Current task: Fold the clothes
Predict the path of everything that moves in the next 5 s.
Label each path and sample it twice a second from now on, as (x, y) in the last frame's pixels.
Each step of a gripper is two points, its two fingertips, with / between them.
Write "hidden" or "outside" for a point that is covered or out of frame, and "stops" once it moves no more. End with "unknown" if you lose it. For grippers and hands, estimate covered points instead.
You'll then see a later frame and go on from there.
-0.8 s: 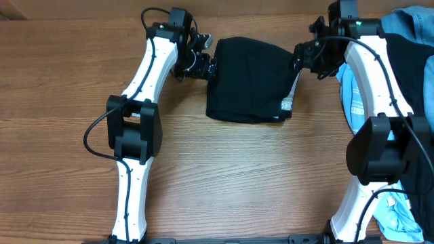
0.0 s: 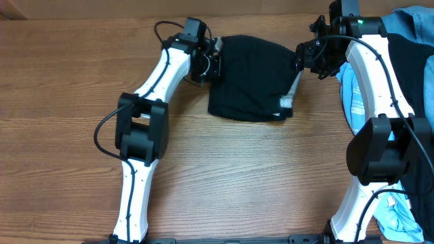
folded black garment: (254, 79) (179, 73) (115, 69) (94, 75) (92, 75) (92, 75) (84, 68) (82, 63) (83, 63) (83, 61) (84, 60)
robot's left gripper: (222, 75)/(222, 75) (111, 97)/(111, 97) (88, 100)/(87, 99) (38, 100)/(53, 75) (147, 65)/(147, 65) (144, 81)/(144, 81) (133, 68)/(133, 68) (132, 29)/(133, 29) (113, 37)/(114, 37) (121, 62)/(121, 62) (106, 40)/(136, 34)
robot's right gripper: (292, 67)/(311, 70) (291, 63)/(312, 66) (291, 63)/(312, 67) (290, 63)/(313, 67) (287, 61)/(310, 66) (287, 61)/(310, 66) (287, 63)/(310, 68) (287, 65)/(310, 70) (287, 66)/(310, 71) (287, 68)/(310, 73) (290, 45)/(320, 50)

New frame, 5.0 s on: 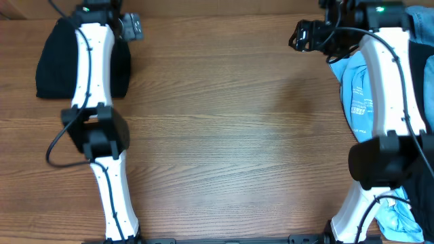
robot's left gripper: (106, 40)/(136, 34) (101, 11)/(139, 5) (102, 12)/(140, 5) (102, 12)/(140, 5) (102, 12)/(140, 5) (102, 12)/(140, 5) (78, 14)/(123, 7) (109, 113)/(146, 110) (112, 145)/(147, 143) stops
robot's right gripper: (290, 45)/(320, 50) (339, 78)/(387, 74) (344, 80)/(396, 69) (306, 136)/(342, 131) (309, 139)/(345, 135) stops

